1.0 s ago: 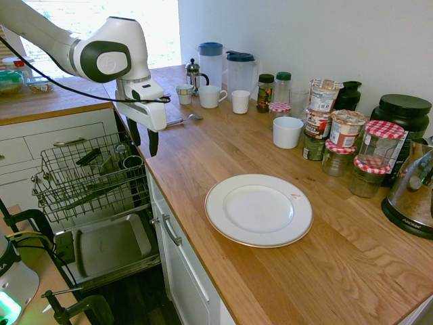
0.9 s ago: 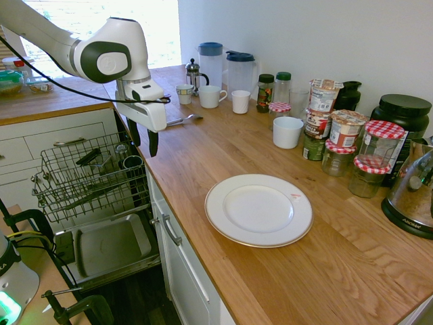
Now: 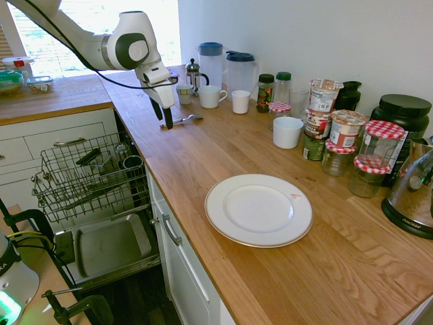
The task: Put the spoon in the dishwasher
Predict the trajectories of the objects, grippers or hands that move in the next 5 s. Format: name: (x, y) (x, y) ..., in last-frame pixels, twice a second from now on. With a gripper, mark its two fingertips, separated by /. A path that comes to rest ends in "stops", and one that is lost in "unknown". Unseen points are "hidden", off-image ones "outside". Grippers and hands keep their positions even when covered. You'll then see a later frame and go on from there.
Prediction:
metal spoon: (182, 121) (182, 121) (182, 121) (182, 121) (182, 121) (182, 120) (181, 119) (167, 116) (139, 112) (113, 121) (89, 138)
robot gripper: (160, 120)/(170, 129) (174, 114)/(182, 122) (181, 117)/(188, 125) (181, 118)/(188, 126) (184, 120)/(189, 125) (186, 120)/(189, 123) (185, 118)/(187, 121) (171, 115)/(173, 118) (143, 112)/(145, 114) (117, 121)/(119, 123) (93, 137)/(95, 139)

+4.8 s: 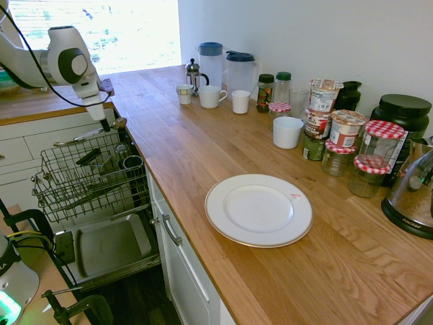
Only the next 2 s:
metal spoon: (101, 130) (74, 149) (83, 172) (88, 179) (92, 184)
robot gripper: (106, 129)/(108, 132) (77, 148)/(79, 150) (86, 171)/(88, 173) (90, 177)/(92, 180) (94, 182)/(96, 186)

